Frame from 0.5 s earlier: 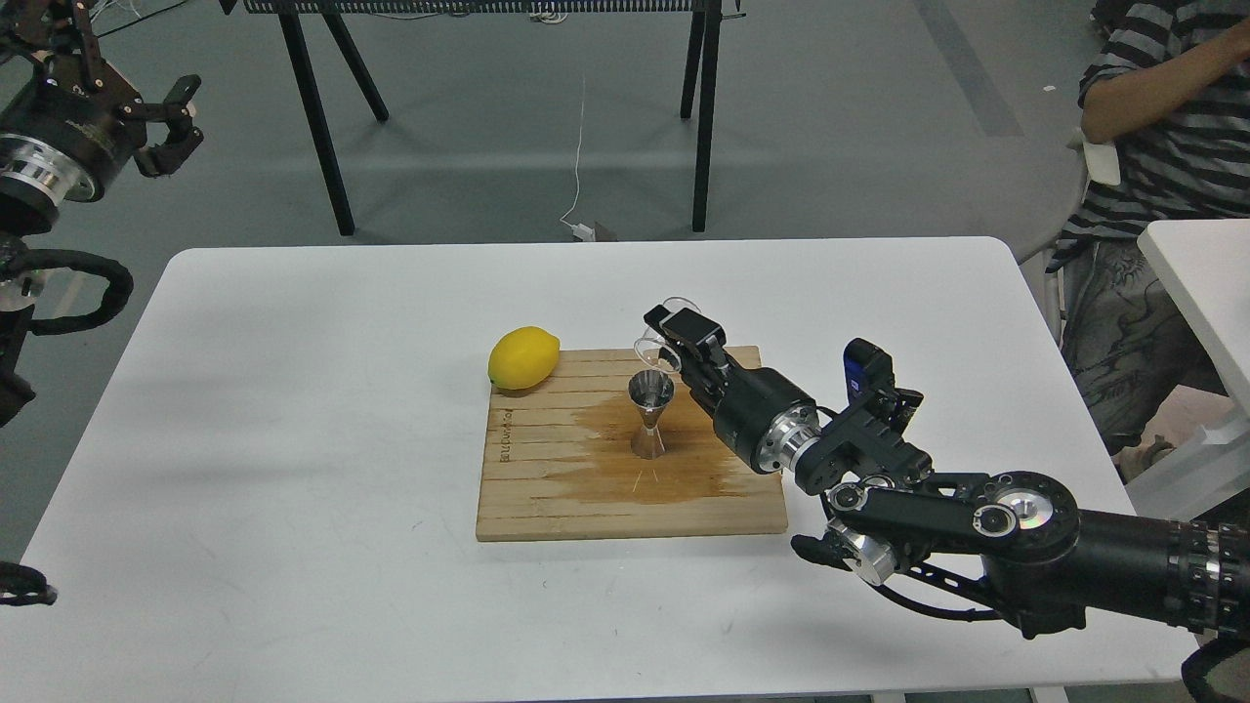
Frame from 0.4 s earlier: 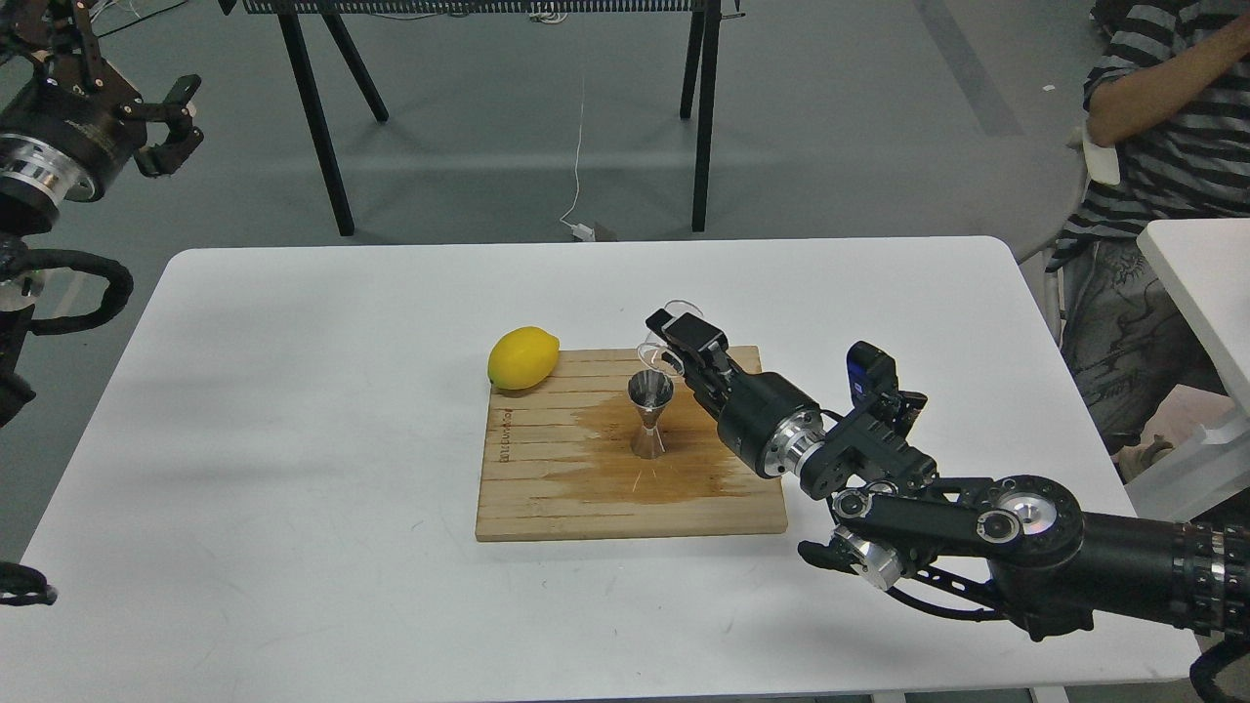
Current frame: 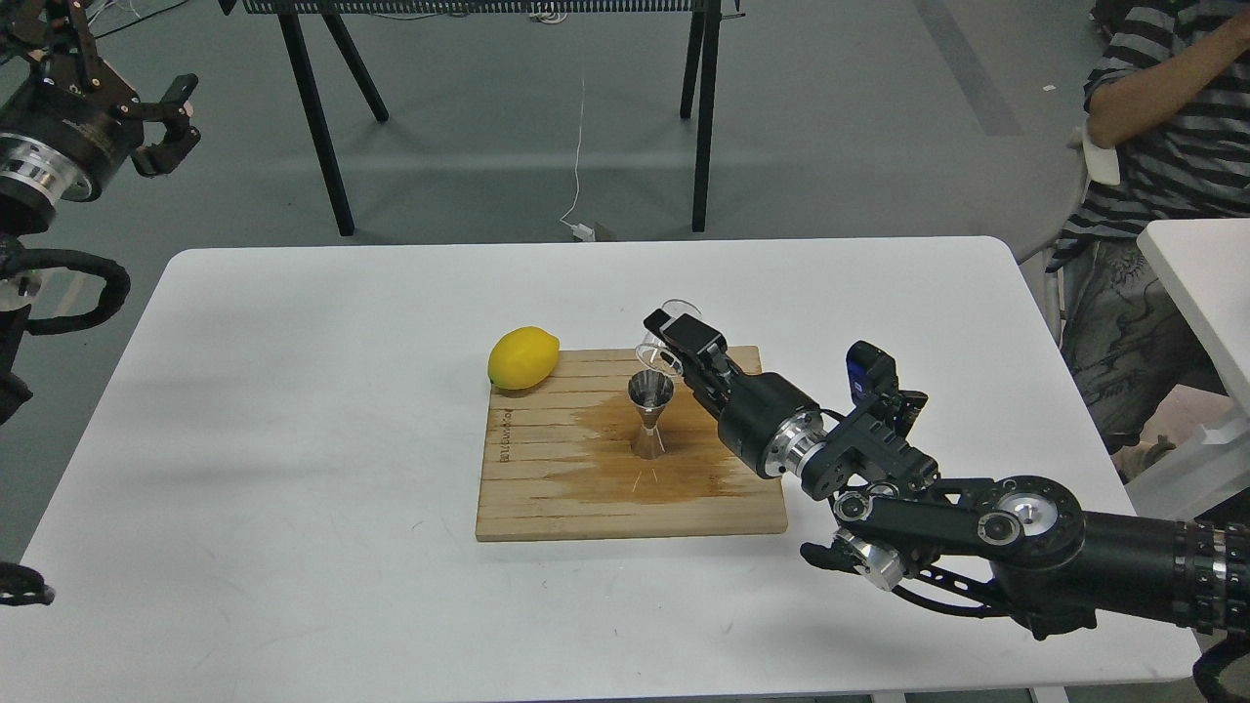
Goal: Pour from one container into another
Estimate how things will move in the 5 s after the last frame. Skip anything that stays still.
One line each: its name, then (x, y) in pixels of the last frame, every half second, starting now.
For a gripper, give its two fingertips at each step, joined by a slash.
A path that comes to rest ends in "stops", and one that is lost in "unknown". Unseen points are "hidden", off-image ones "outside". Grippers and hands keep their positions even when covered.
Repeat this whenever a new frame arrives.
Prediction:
small clear glass cup: (668, 336) (702, 301) (736, 266) (926, 292) (1022, 347) (1031, 356) (999, 362) (981, 374) (975, 385) hidden hidden
robot's right gripper: (651, 321)/(661, 343) (653, 318)/(663, 340) (738, 227)/(729, 260) (985, 263)/(947, 280) (1055, 345)/(1016, 345) (1048, 342)/(1012, 339) (1001, 343)/(965, 338) (1001, 360)/(956, 355) (1016, 372)/(938, 364) (982, 320)/(901, 317) (1030, 158)/(940, 204)

